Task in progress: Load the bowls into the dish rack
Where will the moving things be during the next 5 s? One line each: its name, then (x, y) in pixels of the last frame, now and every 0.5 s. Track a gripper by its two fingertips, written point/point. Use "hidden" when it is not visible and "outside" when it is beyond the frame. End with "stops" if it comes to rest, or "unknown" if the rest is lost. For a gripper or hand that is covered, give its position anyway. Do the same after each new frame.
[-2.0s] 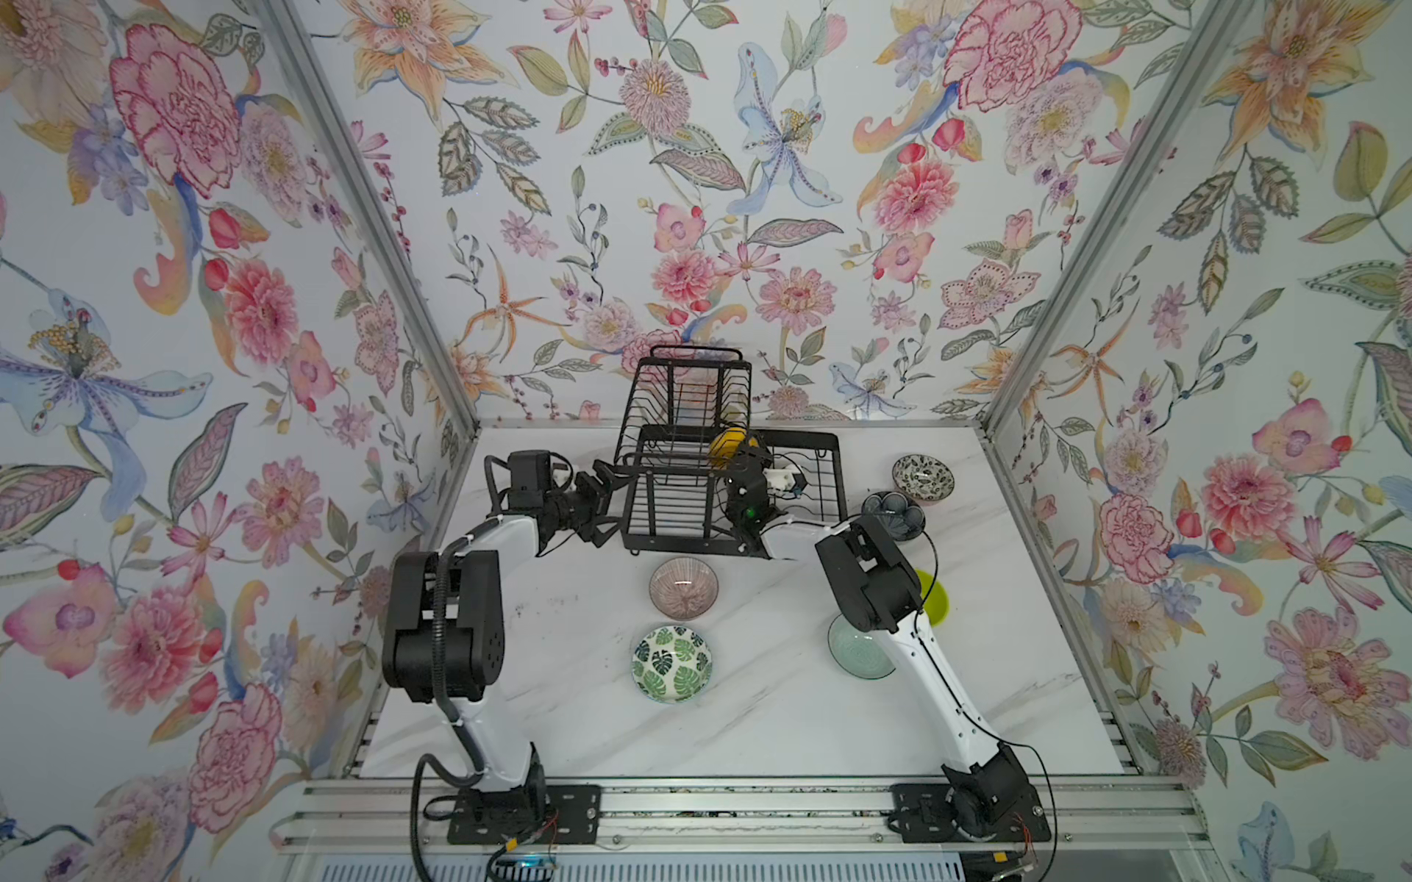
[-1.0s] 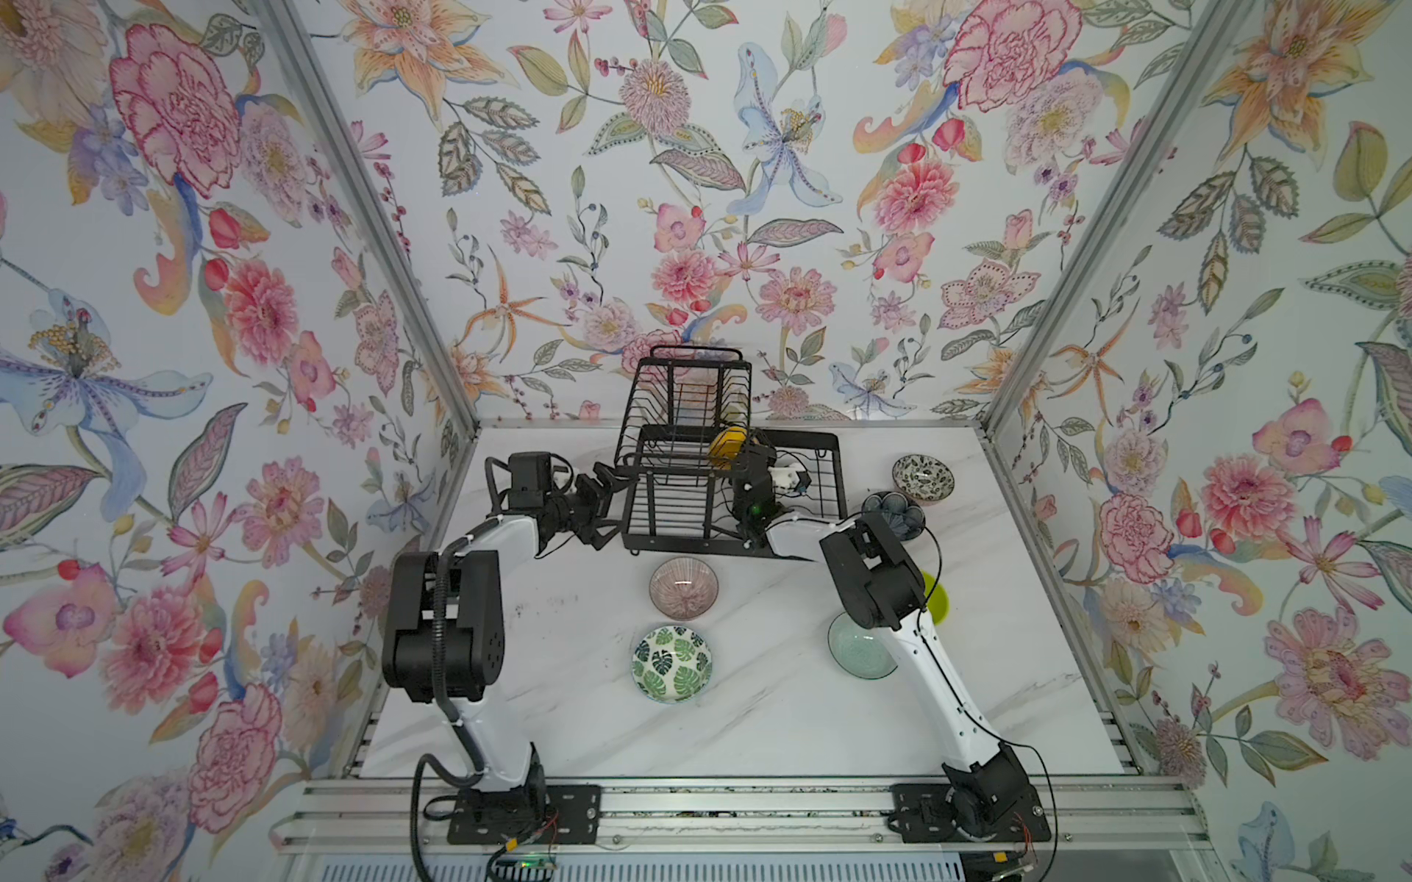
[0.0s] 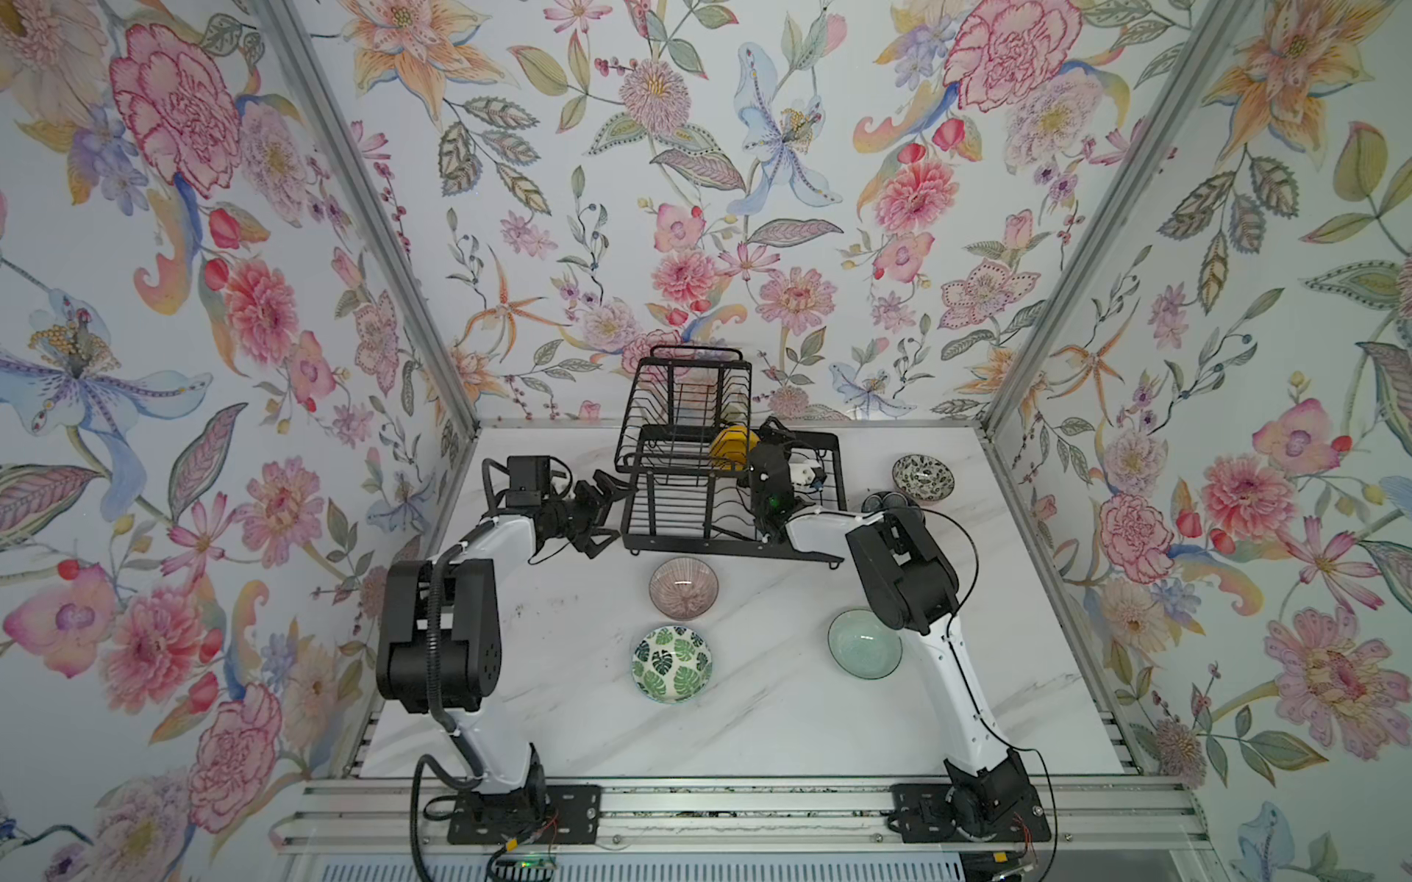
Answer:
pale green bowl: (865, 644) (865, 644) (865, 644) (865, 644) (865, 644) (865, 644) (865, 644) (865, 644) (856, 642) (833, 613) (813, 598)
robot's left gripper: (620, 532)/(638, 490) (616, 534)/(636, 492) (608, 542)/(630, 500) (593, 567)/(623, 528) (634, 595)/(675, 562) (712, 593)/(761, 576) (759, 610)/(810, 600) (770, 637)/(822, 622) (766, 624)/(820, 611) (740, 638)/(792, 620) (737, 619)/(785, 596)
robot's right gripper: (772, 417)/(756, 453) (769, 430)/(750, 467) (780, 420)/(761, 461) (814, 420)/(810, 467) (843, 447)/(874, 488) (867, 566)/(917, 599) (876, 652)/(911, 677) (876, 668)/(894, 681) (876, 663)/(879, 666) (855, 638)/(859, 641) (824, 601)/(828, 603)

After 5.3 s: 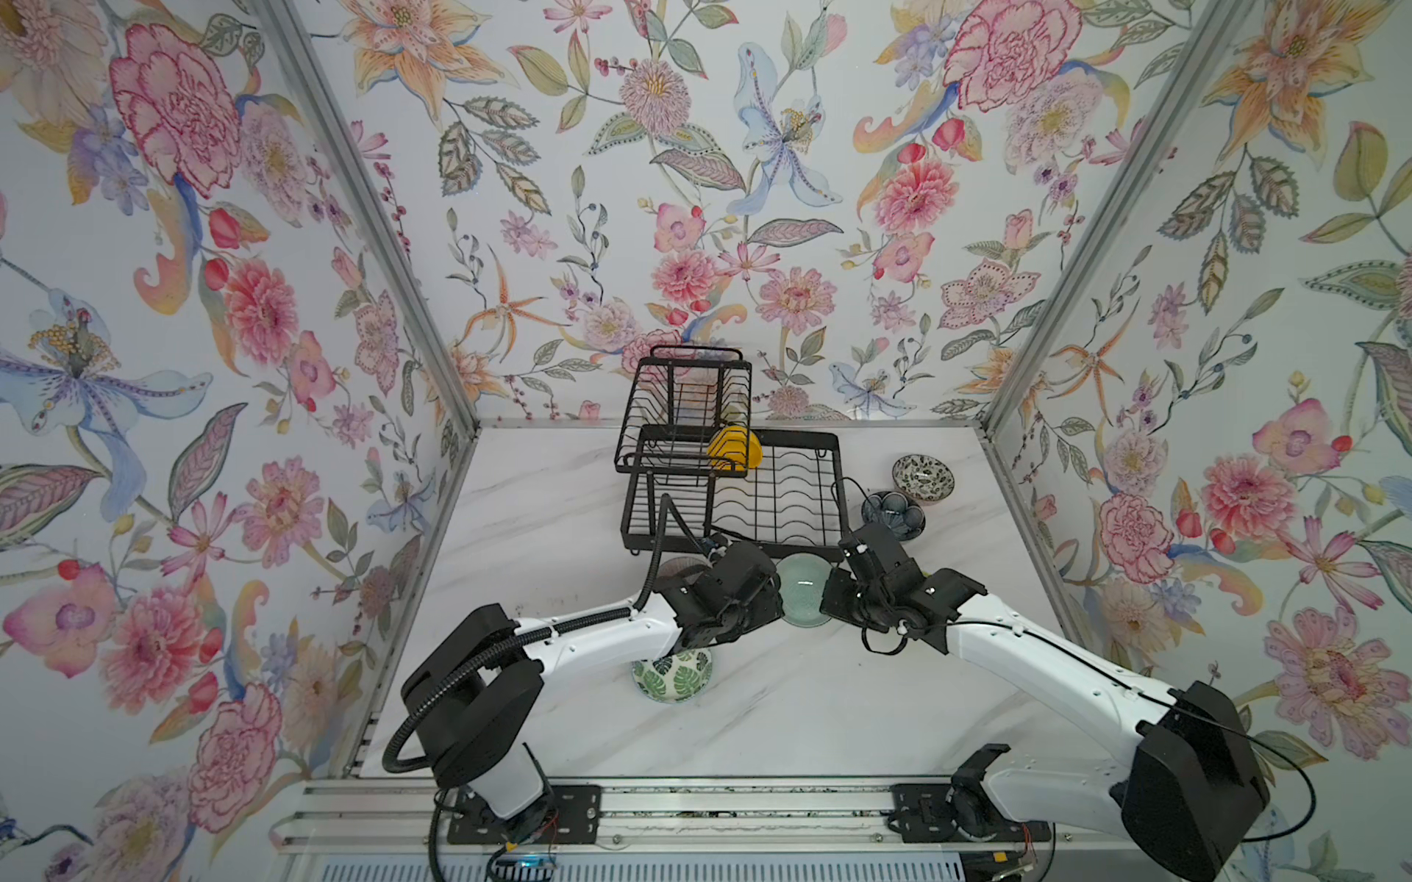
pale green bowl: (803, 591) (805, 589) (794, 593) (781, 591) (808, 545) (831, 508) (849, 481) (859, 479) (852, 481) (838, 481) (837, 483)
robot's left gripper: (750, 612)/(779, 598) (773, 599)/(780, 596) (766, 604)/(771, 602) (749, 600)/(754, 598) (761, 563)/(767, 562) (798, 502)/(804, 502) (810, 470)/(816, 471) (817, 467)/(823, 469) (810, 469)/(815, 470) (799, 467)/(805, 469) (798, 473)/(804, 474)
robot's right gripper: (826, 597)/(830, 598) (825, 594)/(829, 596) (816, 589)/(830, 594) (827, 556)/(872, 582) (894, 518)/(922, 565) (930, 472)/(927, 530) (908, 446)/(881, 501) (896, 441)/(873, 478) (869, 440)/(858, 459) (849, 445)/(848, 448) (849, 453)/(848, 455)

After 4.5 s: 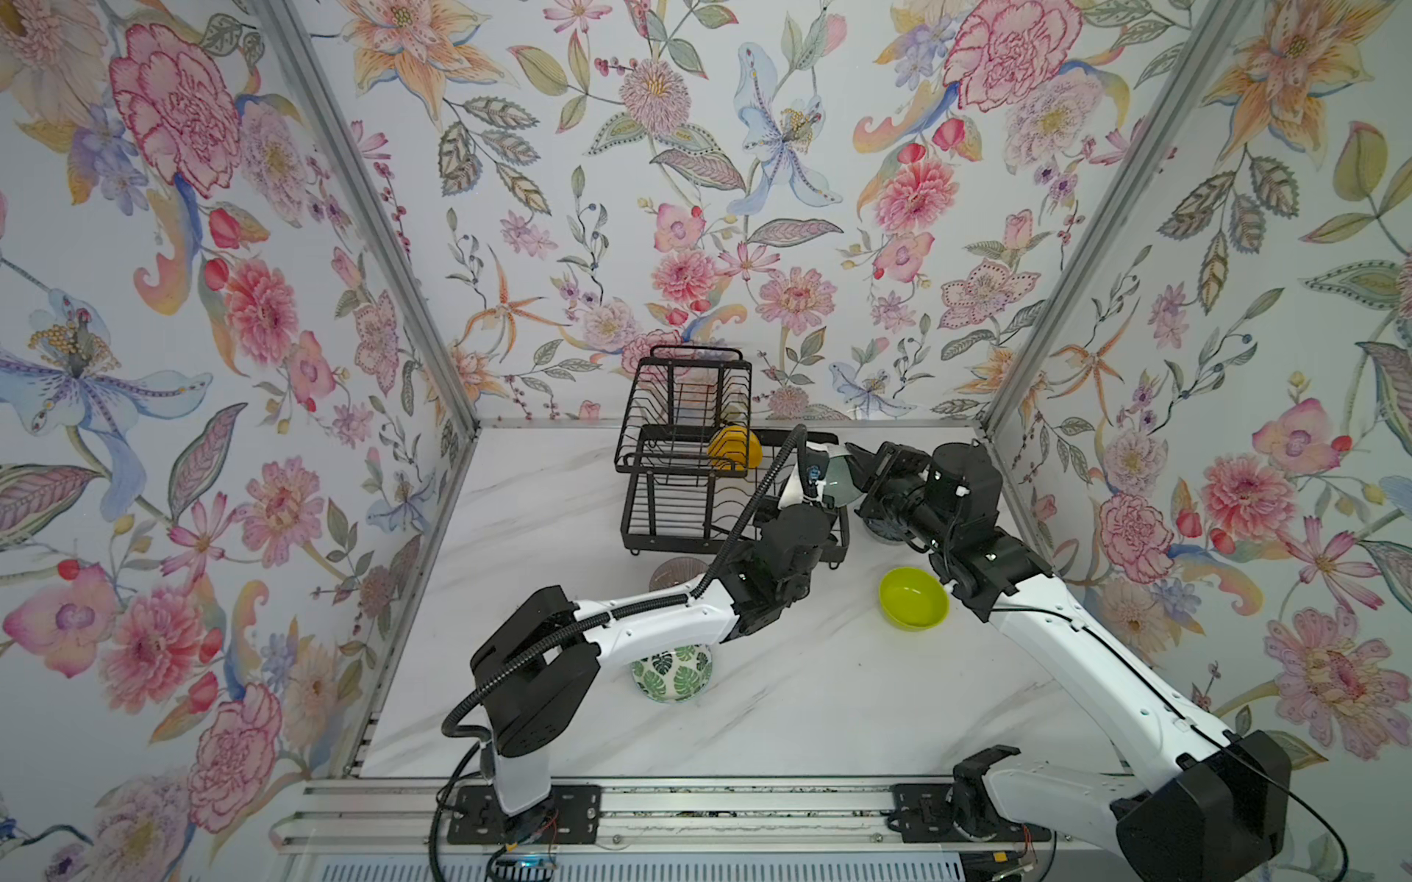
pale green bowl: (838, 481) (837, 483) (836, 485) (846, 468) (858, 443) (852, 441) (822, 458) (794, 452) (775, 447) (770, 450) (771, 459)
robot's left gripper: (799, 467)/(805, 469) (799, 473)/(805, 474) (795, 471)/(802, 473) (789, 467)/(816, 473) (746, 444)/(816, 454) (587, 417)/(652, 393) (558, 519)/(589, 475) (605, 506)/(620, 464) (621, 508)/(630, 466) (629, 510)/(637, 468) (659, 516)/(670, 473)
robot's right gripper: (849, 445)/(848, 448) (849, 453)/(848, 455) (847, 451)/(845, 453) (855, 449)/(853, 451) (870, 429)/(868, 430) (885, 419)/(884, 421) (842, 450)/(841, 451) (805, 436)/(805, 437) (785, 420)/(784, 422) (774, 427)/(773, 428) (772, 442)/(771, 443)

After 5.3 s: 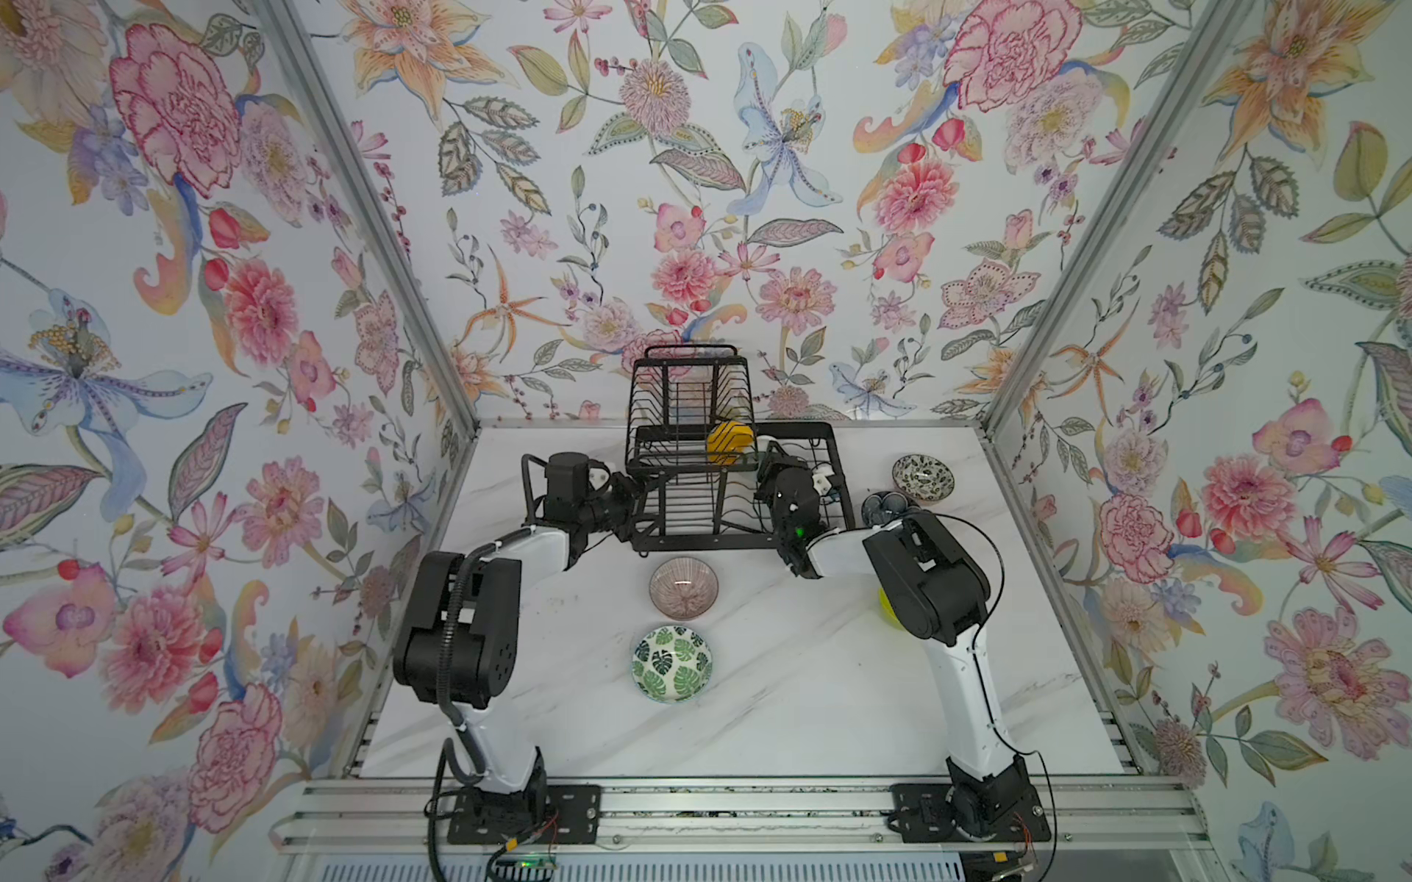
robot's left gripper: (665, 517)/(676, 475) (667, 518)/(678, 476) (667, 518)/(679, 476) (667, 519)/(679, 477) (668, 519)/(679, 477) (668, 520)/(679, 478) (665, 527)/(677, 485) (662, 533)/(674, 491) (651, 541)/(664, 499) (626, 545)/(641, 504) (619, 559)/(639, 519)
robot's right gripper: (771, 442)/(770, 443) (760, 438)/(759, 439) (748, 439)/(748, 440) (746, 441)/(745, 443) (744, 445)/(743, 447) (744, 451)/(744, 453) (747, 450)/(745, 454) (748, 444)/(742, 457) (753, 427)/(742, 451) (771, 434)/(753, 476) (804, 443)/(788, 487)

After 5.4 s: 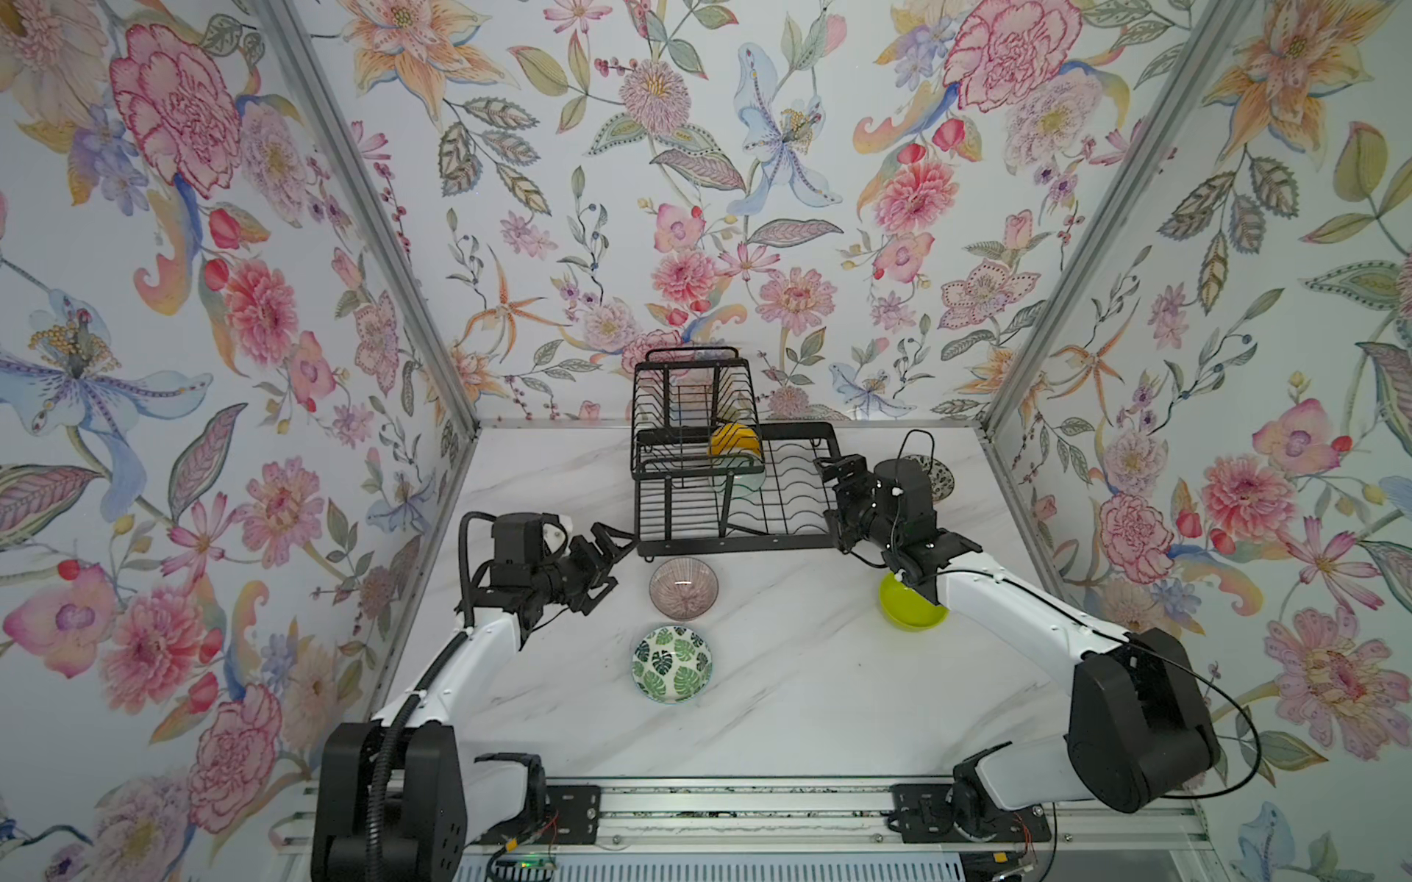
green leaf-patterned bowl: (671, 661) (671, 661) (671, 661) (671, 661) (681, 656) (765, 632) (838, 580) (836, 501) (823, 490) (812, 496) (794, 491)
robot's left gripper: (617, 580)/(640, 540) (616, 642)/(643, 600) (611, 679)/(632, 631) (611, 693)/(632, 643) (615, 682)/(636, 631) (630, 671)/(656, 625) (684, 603)/(727, 571) (758, 524)/(805, 510) (780, 510)/(810, 502) (783, 502)/(788, 500) (761, 505)/(767, 504)
robot's right gripper: (816, 461)/(824, 509) (751, 568)/(799, 586) (709, 652)/(746, 651) (691, 652)/(710, 650) (704, 654)/(710, 653) (791, 637)/(794, 637) (865, 593)/(868, 594) (863, 511)/(865, 513) (851, 494)/(853, 495) (835, 498)/(842, 500) (853, 475)/(900, 502)

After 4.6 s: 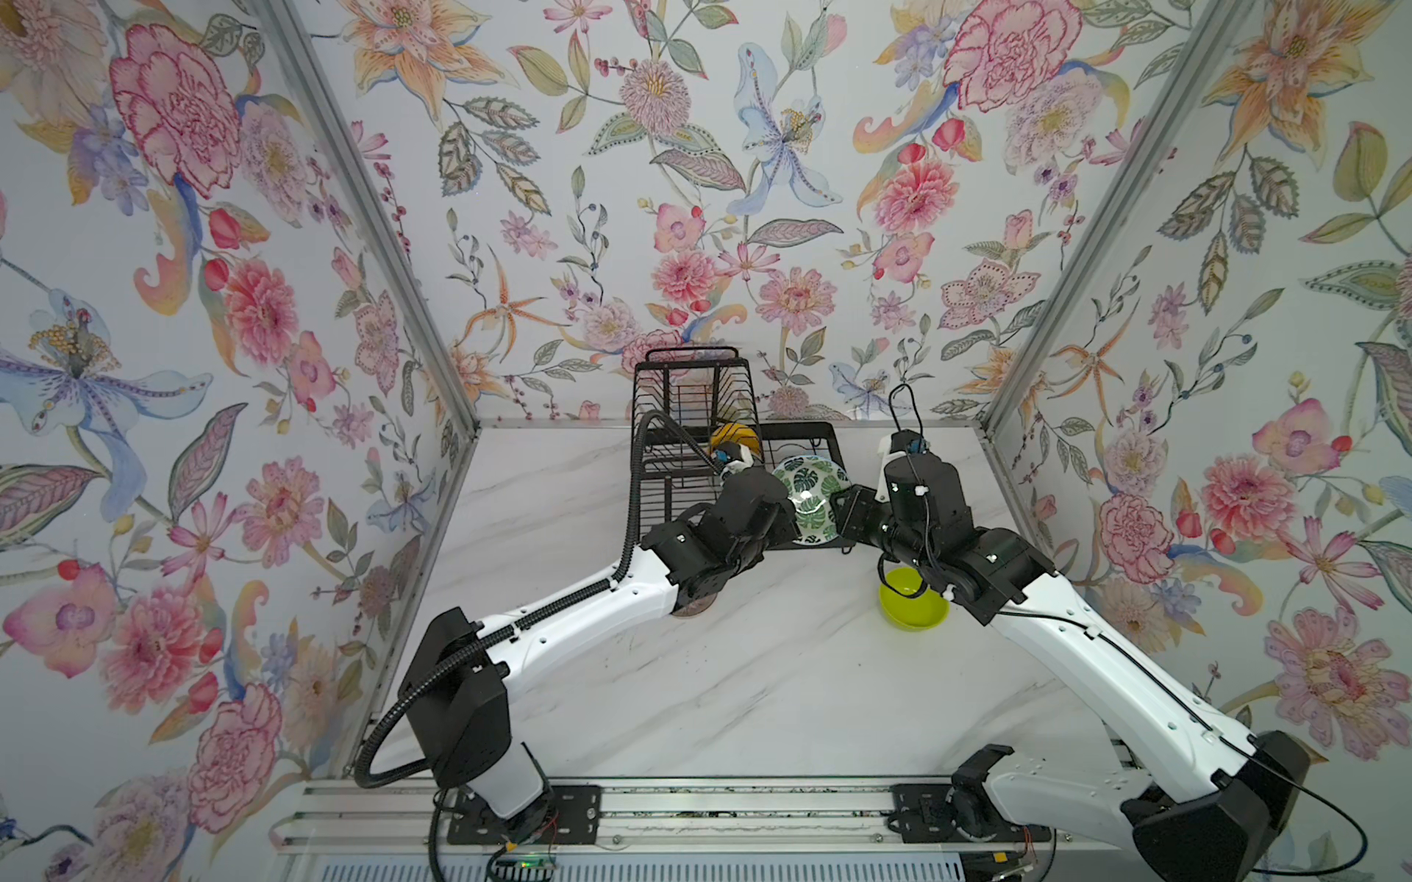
green leaf-patterned bowl: (810, 498) (790, 490) (832, 471) (860, 454) (866, 445) (859, 444) (857, 441) (883, 435) (900, 410) (864, 421) (817, 452)
robot's left gripper: (781, 506)/(786, 505) (755, 496)/(760, 494) (790, 451)/(796, 452) (815, 438)/(821, 440) (821, 425)/(827, 426) (819, 426)/(825, 427) (815, 429)/(825, 431) (778, 426)/(844, 438) (720, 404)/(789, 402) (589, 436)/(637, 404) (588, 521)/(609, 477)
robot's right gripper: (831, 497)/(847, 502) (880, 466)/(919, 501) (931, 396)/(927, 457) (903, 395)/(873, 458) (886, 392)/(861, 432) (877, 406)/(871, 415) (872, 408)/(870, 412) (913, 413)/(911, 415) (938, 396)/(935, 397) (900, 405)/(898, 406) (829, 452)/(828, 454)

